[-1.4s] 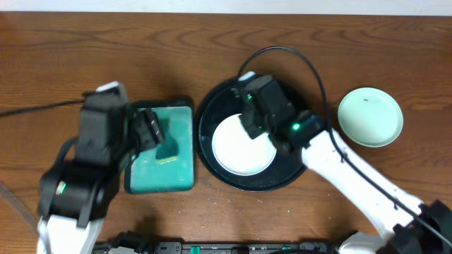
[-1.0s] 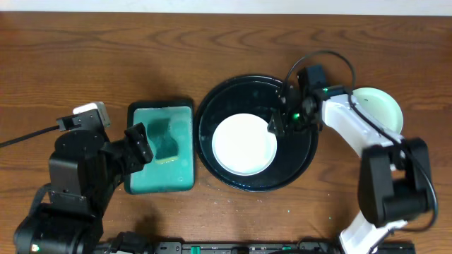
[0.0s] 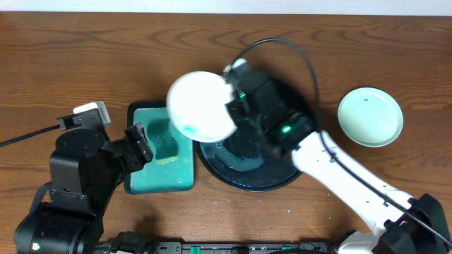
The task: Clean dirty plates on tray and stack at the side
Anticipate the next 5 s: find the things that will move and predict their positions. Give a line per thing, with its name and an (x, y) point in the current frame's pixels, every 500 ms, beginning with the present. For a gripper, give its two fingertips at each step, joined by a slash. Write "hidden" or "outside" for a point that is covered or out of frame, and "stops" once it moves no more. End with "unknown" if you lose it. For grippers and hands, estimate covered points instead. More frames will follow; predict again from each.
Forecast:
white plate: (202, 107) (186, 97) (171, 88) (170, 91) (226, 85) (331, 105) (373, 116) stops
robot's right gripper: (229, 87)/(229, 87) (196, 81)/(196, 81) (188, 80)/(188, 80) (188, 82)/(188, 82) (249, 77)/(249, 77) (406, 113)/(406, 113) (362, 100)/(373, 112) (299, 123)/(330, 117) (317, 151)/(357, 138) (307, 152)/(345, 140) (307, 152)/(344, 140)

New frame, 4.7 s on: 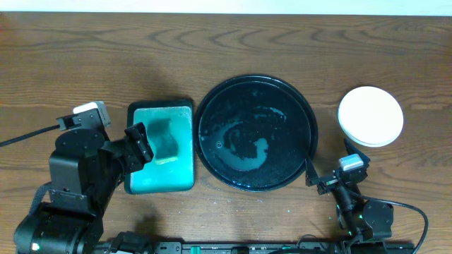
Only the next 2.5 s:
robot's left gripper: (109, 135)/(145, 127) (109, 135)/(145, 127) (84, 134)/(120, 125) (102, 148)/(133, 143) (115, 149)/(144, 144) (115, 149)/(144, 144)

